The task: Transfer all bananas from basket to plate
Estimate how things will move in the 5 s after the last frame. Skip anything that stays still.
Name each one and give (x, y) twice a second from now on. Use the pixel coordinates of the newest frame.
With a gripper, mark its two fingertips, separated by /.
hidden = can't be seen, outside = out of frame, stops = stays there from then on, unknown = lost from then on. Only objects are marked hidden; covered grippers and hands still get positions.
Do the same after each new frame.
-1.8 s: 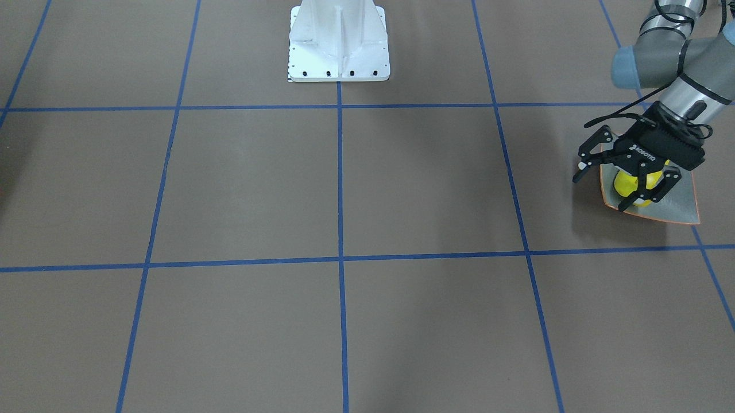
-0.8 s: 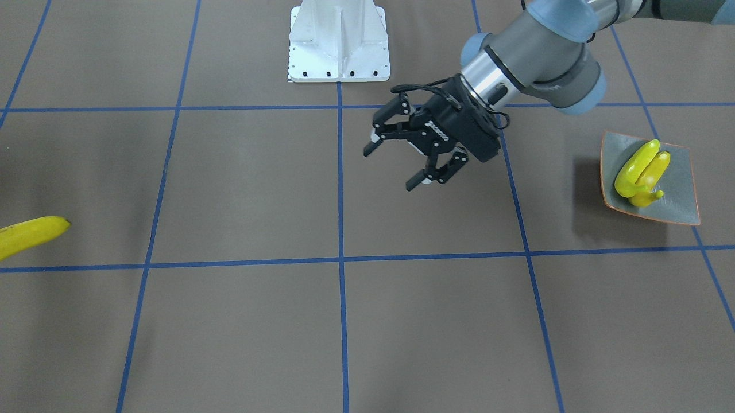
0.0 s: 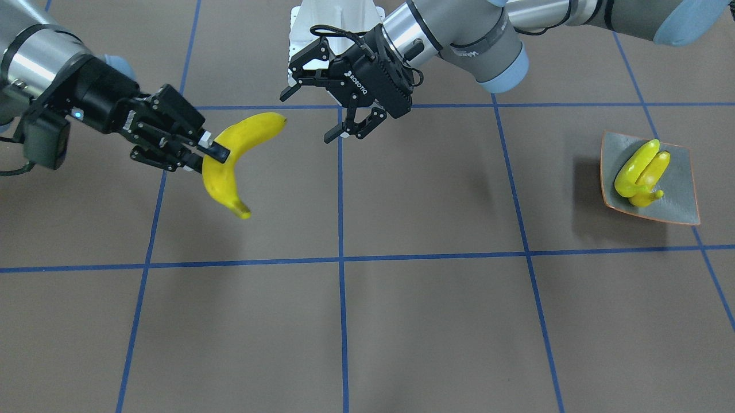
yellow banana: (233, 157) (257, 145) (281, 134) (293, 130) (297, 133) (330, 136) (411, 141) (493, 145) (565, 145) (631, 142) (631, 153)
robot's left gripper: (325, 137)/(285, 99) (321, 133)/(282, 94) (314, 123)/(277, 84) (303, 117)/(283, 97) (301, 116)/(283, 97) (314, 115)/(297, 97) (382, 108)/(367, 91) (481, 131)/(466, 119) (571, 136)/(553, 127) (631, 134)/(611, 127) (649, 144)/(630, 137)
robot's right gripper: (228, 161)/(217, 175) (276, 133)/(266, 149) (290, 129)/(279, 145) (290, 130)/(279, 145) (290, 118)/(272, 145) (245, 142)/(220, 172) (142, 230)/(99, 239) outside outside outside outside

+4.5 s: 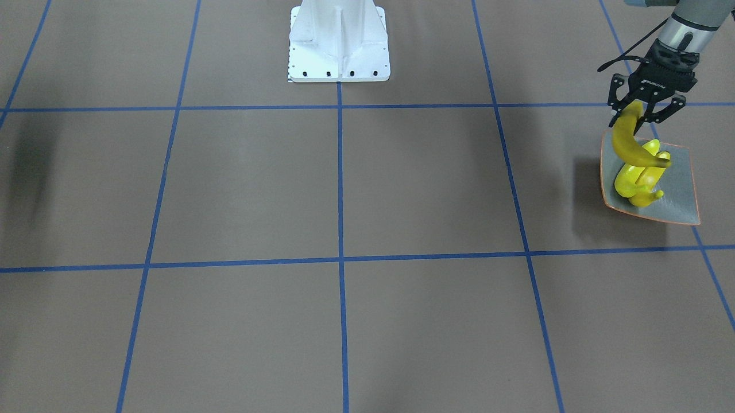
yellow banana: (630, 141) (631, 153) (632, 164) (633, 172) stops
robot's left gripper: (629, 134)/(610, 126) (649, 143)/(630, 136) (657, 150)/(622, 138) (645, 159)/(605, 142) (632, 171)/(592, 150) (624, 180)/(583, 159) stops

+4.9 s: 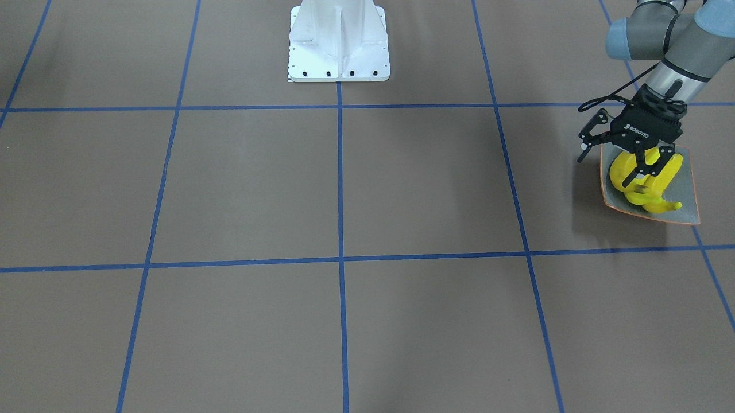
yellow banana: hidden hidden hidden hidden hidden hidden (20, 246) (107, 223) (194, 200) (251, 183) (277, 173)
robot's left gripper: (622, 185)/(581, 162) (622, 185)/(581, 163) (622, 185)/(581, 163) (617, 189)/(576, 166) (596, 199)/(554, 177) (506, 196)/(466, 169) (397, 159)/(357, 120) (368, 152)/(325, 116) (334, 150)/(294, 121) (317, 156)/(278, 132) (323, 172)/(285, 154)
robot's right gripper: outside outside outside outside outside outside (6, 253)/outside (97, 199)/(83, 209) (202, 168)/(186, 181) (258, 155)/(242, 170) (277, 148)/(259, 163)

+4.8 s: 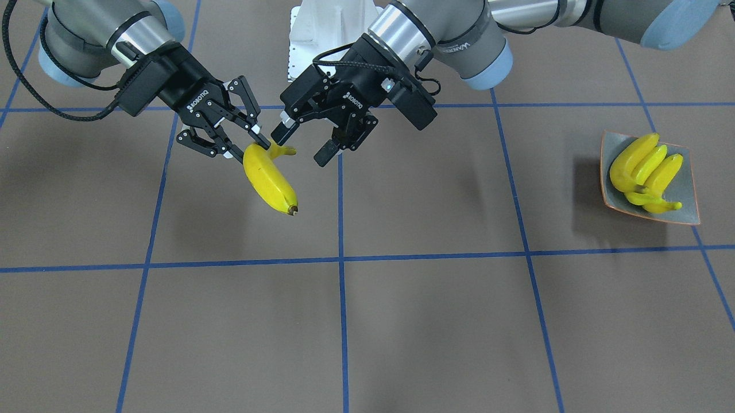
yellow banana: (269, 177) (285, 168) (302, 160) (318, 154) (331, 153) (345, 153) (412, 151) (518, 150) (624, 148) (676, 156) (686, 169)
robot's left gripper: (318, 162)/(280, 141) (322, 174)/(284, 158) (319, 173)/(284, 159) (308, 173)/(291, 166) (309, 171)/(293, 164) (328, 174)/(314, 167) (386, 165)/(373, 156) (513, 174)/(498, 166) (638, 167)/(619, 160) (670, 170)/(651, 163) (669, 173)/(649, 164)
robot's right gripper: (268, 152)/(252, 166) (286, 146)/(268, 161) (309, 136)/(291, 150) (307, 129)/(288, 144) (303, 116)/(262, 148) (251, 141)/(207, 170) (80, 222)/(28, 242) outside outside stops

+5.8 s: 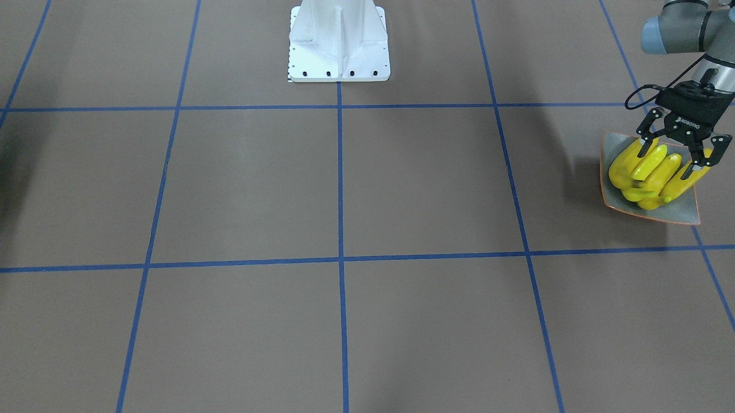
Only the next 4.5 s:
robot's left gripper: (682, 179)/(642, 159) (666, 180)/(628, 157) (696, 175)/(650, 152) outside outside outside outside outside stops

